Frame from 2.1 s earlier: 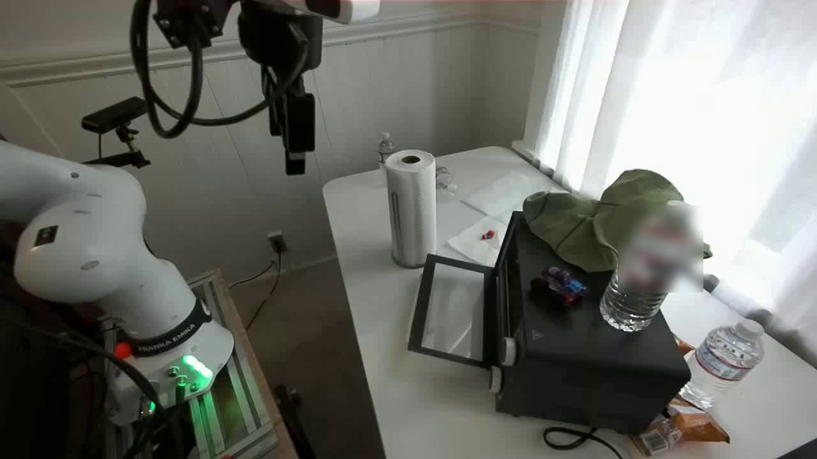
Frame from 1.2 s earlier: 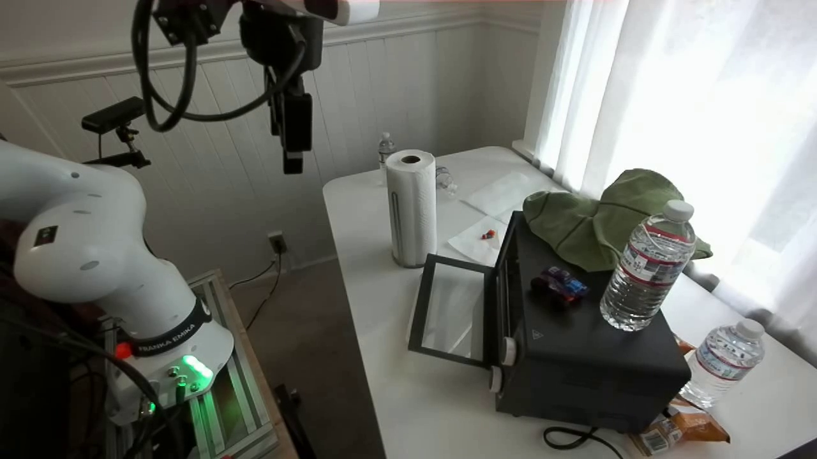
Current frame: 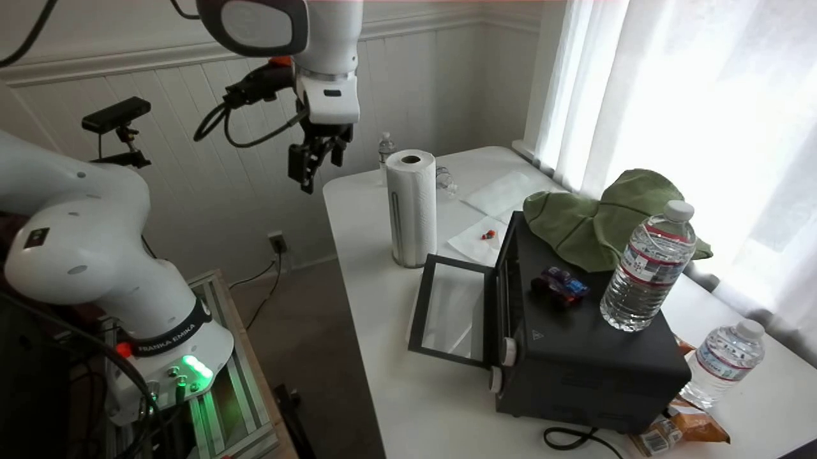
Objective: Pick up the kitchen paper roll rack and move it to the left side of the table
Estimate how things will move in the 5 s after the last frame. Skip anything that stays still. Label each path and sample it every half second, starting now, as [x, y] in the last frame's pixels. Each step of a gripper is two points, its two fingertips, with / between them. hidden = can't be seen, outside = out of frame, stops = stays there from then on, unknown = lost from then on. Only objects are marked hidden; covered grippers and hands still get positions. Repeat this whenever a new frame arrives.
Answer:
white paper towel roll on rack: [412, 209] [412, 209] [412, 209] [412, 209] [412, 209] [412, 209] [412, 209] [412, 208] [411, 207] [409, 201] [409, 176]
gripper: [308, 192]/[335, 167] [333, 201]/[360, 178] [334, 201]/[361, 178] [348, 207]/[373, 185] [363, 209]/[387, 187] [375, 212]/[398, 190] [380, 211]/[398, 193] [386, 211]/[392, 204] [388, 210]/[389, 208] [387, 207]/[388, 206] [385, 176]/[387, 174]

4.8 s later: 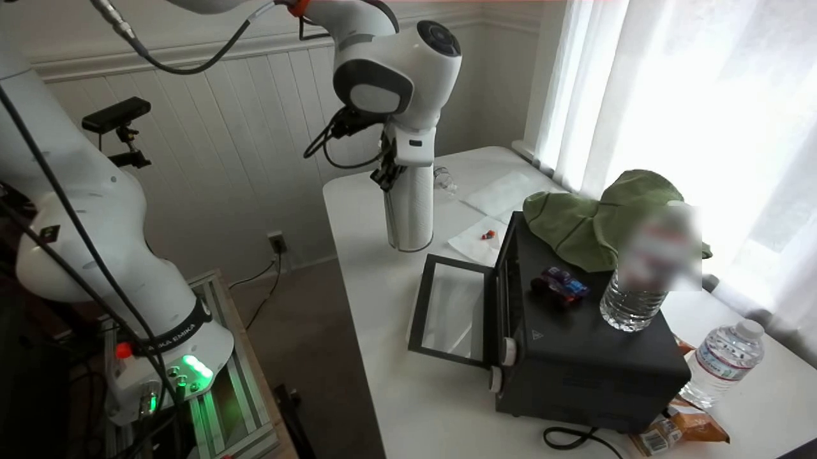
white paper towel roll on rack: [408, 191] [410, 153] [410, 108] [430, 91] [433, 97] [439, 109] [454, 119] [460, 125] [456, 132] [449, 139] [444, 143]
empty clear plastic bottle: [444, 180] [444, 180] [444, 180] [444, 180] [444, 180] [444, 180] [444, 180] [444, 180] [442, 180] [434, 180] [423, 182]
gripper: [386, 191]/[387, 190] [383, 148]/[385, 147] [382, 98]/[384, 97] [404, 81]/[406, 80] [406, 87]/[408, 86] [415, 102]/[416, 101] [433, 119]/[435, 117] [439, 128]/[441, 126] [438, 136]/[439, 135] [431, 138]/[432, 137] [424, 141]/[425, 140]

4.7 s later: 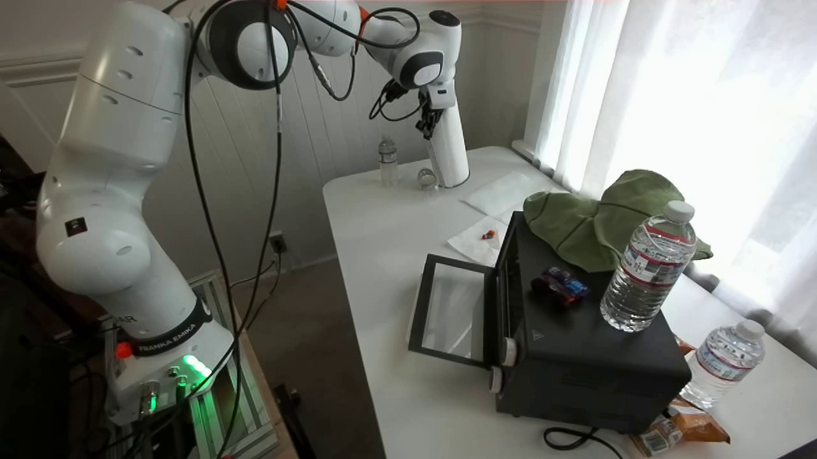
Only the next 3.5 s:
empty clear plastic bottle: [428, 181] [420, 182] [412, 184] stops
gripper: [428, 139]/[429, 138] [421, 142]/[422, 141] [420, 145]/[422, 144] [420, 144]/[426, 138] [423, 140]/[438, 126] [433, 133]/[450, 117] [436, 124]/[449, 105] [427, 137]/[430, 117]

